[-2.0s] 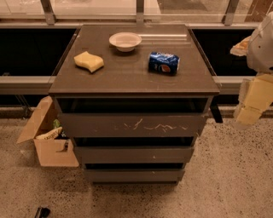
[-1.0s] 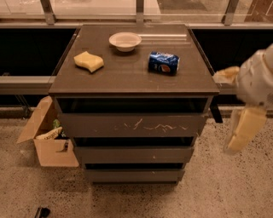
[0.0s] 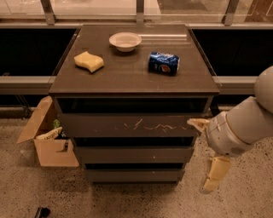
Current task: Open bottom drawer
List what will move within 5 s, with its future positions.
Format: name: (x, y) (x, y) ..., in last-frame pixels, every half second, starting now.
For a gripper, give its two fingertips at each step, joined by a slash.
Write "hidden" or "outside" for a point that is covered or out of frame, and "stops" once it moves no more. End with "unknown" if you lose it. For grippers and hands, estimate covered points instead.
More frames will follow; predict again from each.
robot gripper with yellow fingers: (188, 122)/(204, 192) (184, 138)/(199, 202) (180, 157)/(192, 214) (175, 161)/(185, 215) (169, 165)/(179, 215) (163, 169)/(173, 215) (159, 171)/(168, 213) (158, 173)/(166, 213) (157, 174)/(166, 212) (158, 172)/(168, 210) (159, 171)/(169, 208)

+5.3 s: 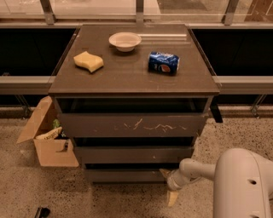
dark grey drawer: (134, 173) (134, 173) (134, 173) (134, 173) (134, 175) (134, 179) stops
robot gripper with yellow fingers: (160, 169)/(170, 206) (160, 167)/(169, 203) (160, 166)/(168, 201) (159, 167)/(163, 197) (157, 172)/(160, 191) (156, 179)/(158, 189) (156, 183)/(157, 191) (157, 183)/(158, 192) (157, 178)/(160, 196) (156, 173)/(163, 203) (156, 175)/(162, 209)

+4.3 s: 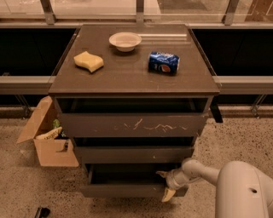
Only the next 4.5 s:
dark grey drawer: (134, 181) (134, 181) (134, 181) (134, 181) (134, 184) (134, 190) stops
robot gripper with yellow fingers: (157, 172)/(163, 201) (156, 174)/(162, 207) (155, 176)/(161, 214) (152, 184)/(155, 211) (151, 191)/(151, 204) (150, 203)/(151, 211) (149, 207)/(150, 215) (148, 207)/(150, 215) (148, 208)/(151, 216) (148, 208)/(152, 216)

